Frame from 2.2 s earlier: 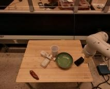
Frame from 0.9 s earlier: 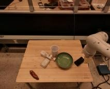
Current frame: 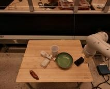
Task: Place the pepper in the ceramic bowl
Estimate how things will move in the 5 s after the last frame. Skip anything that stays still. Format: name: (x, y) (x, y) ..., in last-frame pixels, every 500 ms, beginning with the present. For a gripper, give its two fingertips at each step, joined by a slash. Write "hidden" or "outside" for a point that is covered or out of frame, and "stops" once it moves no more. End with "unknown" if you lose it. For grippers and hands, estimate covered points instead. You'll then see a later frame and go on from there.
robot's right gripper: (85, 63)/(82, 52) (81, 61)/(78, 50) (66, 63)/(59, 52) (65, 63)/(58, 52) (58, 63)/(50, 54) (57, 63)/(47, 55) (49, 66)/(38, 60) (45, 72)/(33, 70) (46, 75)/(34, 74) (46, 75)/(34, 74) (46, 73)/(34, 73)

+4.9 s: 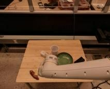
robot's right gripper: (46, 74)/(34, 74) (45, 70)/(34, 72) (45, 70)/(34, 72) (42, 71)/(31, 75) (41, 71)/(30, 75) (42, 71)/(31, 75) (42, 71)/(32, 74) (42, 71)/(32, 74) (41, 70)/(31, 75) (39, 71)/(29, 76) (39, 73)/(29, 79)

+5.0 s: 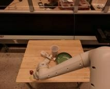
dark red pepper: (34, 75) (34, 75) (34, 75) (34, 75) (35, 75) (39, 75) (46, 73) (53, 71) (56, 66) (58, 64) (61, 62)
robot's right gripper: (39, 73)/(29, 79) (38, 72)/(29, 78) (38, 72)/(28, 77) (37, 73)/(29, 78) (35, 75)/(33, 76) (38, 75)/(38, 75) (46, 75)/(46, 75) (52, 71)/(51, 71) (56, 66)/(55, 66) (58, 63)/(58, 62) (63, 64)/(61, 60)

